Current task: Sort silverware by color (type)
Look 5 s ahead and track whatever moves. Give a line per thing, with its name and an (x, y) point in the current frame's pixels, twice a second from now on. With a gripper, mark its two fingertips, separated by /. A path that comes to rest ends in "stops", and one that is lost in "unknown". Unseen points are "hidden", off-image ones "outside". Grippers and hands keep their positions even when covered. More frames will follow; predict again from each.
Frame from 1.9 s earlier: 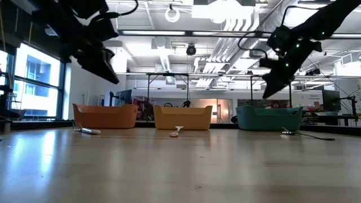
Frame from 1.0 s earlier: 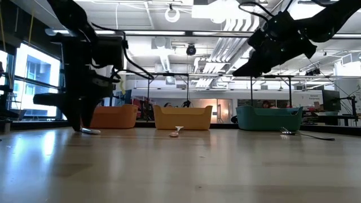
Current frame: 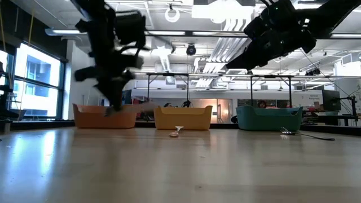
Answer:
white-handled fork: (131, 108) (170, 94) hidden hidden hidden hidden hidden hidden hidden hidden hidden
metal fork: (305, 135) (305, 135) (305, 135) (305, 135) (305, 135) (305, 135) (305, 135) (305, 135) (305, 135) (304, 135) (286, 131)
robot's left gripper: (116, 113)/(116, 113) (168, 82)/(168, 82) (180, 105)/(180, 105) (178, 114)/(178, 114) (179, 110)/(179, 110) (191, 98)/(191, 98) (201, 94)/(201, 94) (173, 81)/(173, 81) (142, 77)/(142, 77) stops
robot's right gripper: (227, 66)/(227, 66) (227, 65)/(227, 65) (227, 65)/(227, 65) (226, 65)/(226, 65) (227, 66)/(227, 66) (223, 67)/(223, 67) (218, 74)/(218, 74) (229, 100)/(230, 100) (284, 119)/(290, 118) (290, 139)/(297, 136) (277, 138)/(277, 138)

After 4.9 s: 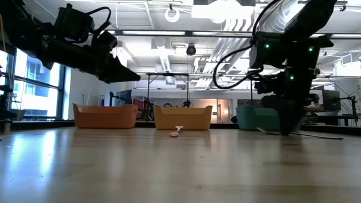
metal fork: (300, 134) (232, 117) (214, 79) (196, 41) (196, 38) (194, 42) hidden hidden hidden hidden hidden
robot's left gripper: (140, 79)/(140, 79) (142, 73)/(142, 73) (164, 66)/(164, 64) (193, 48)/(193, 43) (199, 38)/(200, 35) (199, 44)/(199, 44) (142, 74)/(142, 74) (116, 96)/(116, 96) (108, 115)/(108, 116) (107, 104)/(108, 106) (127, 93)/(127, 93)
robot's right gripper: (284, 139)/(285, 139) (222, 115)/(222, 116) (191, 42)/(191, 42) (191, 31)/(191, 31) (191, 26)/(191, 26) (190, 30)/(191, 32) (190, 41)/(192, 44) (191, 45)/(192, 45) (191, 46)/(191, 46) (193, 57)/(193, 57) (195, 64)/(195, 64)

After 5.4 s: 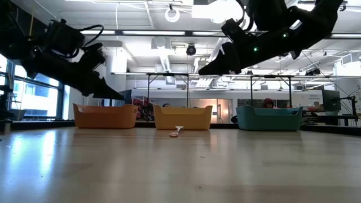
white-handled fork: hidden hidden hidden (359, 143) (351, 148) (302, 113) (238, 102) (193, 101) (180, 112) hidden hidden
robot's left gripper: (123, 98)/(123, 98) (114, 109)/(114, 109) (114, 109)/(114, 109) (114, 109)/(114, 109) (114, 109)/(114, 109) (114, 109)/(114, 109) (114, 108)/(114, 108) (118, 102)/(118, 102) (119, 98)/(119, 98) (120, 95)/(120, 95) (121, 92)/(121, 92)
robot's right gripper: (198, 73)/(198, 73) (248, 100)/(249, 101) outside outside outside (271, 112)/(271, 112) (194, 88)/(194, 88) (182, 93)/(182, 93) (182, 117)/(182, 117) (186, 108)/(189, 105) (190, 127)/(192, 127)

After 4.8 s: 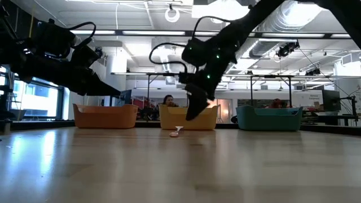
orange-handled fork: (176, 133) (176, 133) (180, 132) (183, 132) (214, 124) (248, 109) (270, 100) (272, 108) hidden hidden hidden
robot's left gripper: (121, 94)/(121, 94) (120, 87)/(120, 87) (116, 85)/(116, 85) (113, 85)/(113, 85) (113, 85)/(113, 85) (113, 85)/(113, 85) (113, 85)/(113, 85) (113, 86)/(113, 86) (111, 91)/(111, 91) (115, 91)/(115, 91) (67, 105)/(67, 105)
robot's right gripper: (187, 119)/(189, 118) (181, 124)/(185, 124) (174, 130)/(182, 130) (177, 135)/(185, 135) (186, 126)/(186, 126) (236, 88)/(236, 88) (257, 73)/(257, 73) (262, 102)/(262, 102) (256, 102)/(257, 99) (220, 86)/(221, 86) (209, 74)/(210, 74)

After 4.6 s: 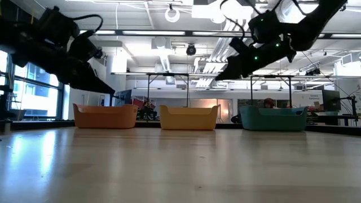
metal fork: hidden hidden hidden hidden (12, 135) (32, 125) (66, 108) (99, 92) hidden hidden hidden
robot's left gripper: (115, 92)/(115, 92) (46, 106)/(46, 106) outside outside outside (5, 138)/(4, 138) (75, 95)/(75, 95) (102, 91)/(102, 91) (107, 108)/(107, 108) (107, 113)/(106, 114) (126, 97)/(126, 97)
robot's right gripper: (216, 81)/(216, 81) (209, 74)/(209, 74) (209, 75)/(209, 75) (209, 75)/(209, 75) (209, 75)/(209, 75) (209, 75)/(209, 75) (209, 76)/(209, 76) (209, 76)/(209, 76) (209, 76)/(209, 76) (210, 77)/(210, 77) (212, 79)/(212, 79)

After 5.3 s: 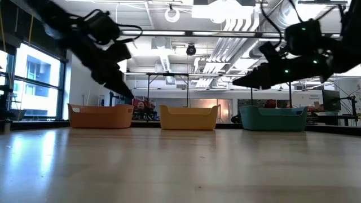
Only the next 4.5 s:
robot's left gripper: (134, 98)/(134, 98) (116, 81)/(116, 81) (107, 66)/(107, 66) (99, 56)/(99, 56) (98, 52)/(98, 52) (99, 54)/(99, 54) (100, 60)/(100, 60) stops
robot's right gripper: (231, 84)/(231, 84) (244, 85)/(244, 85) (248, 85)/(248, 85) (252, 75)/(252, 75) (264, 63)/(264, 63) (274, 70)/(274, 70) stops

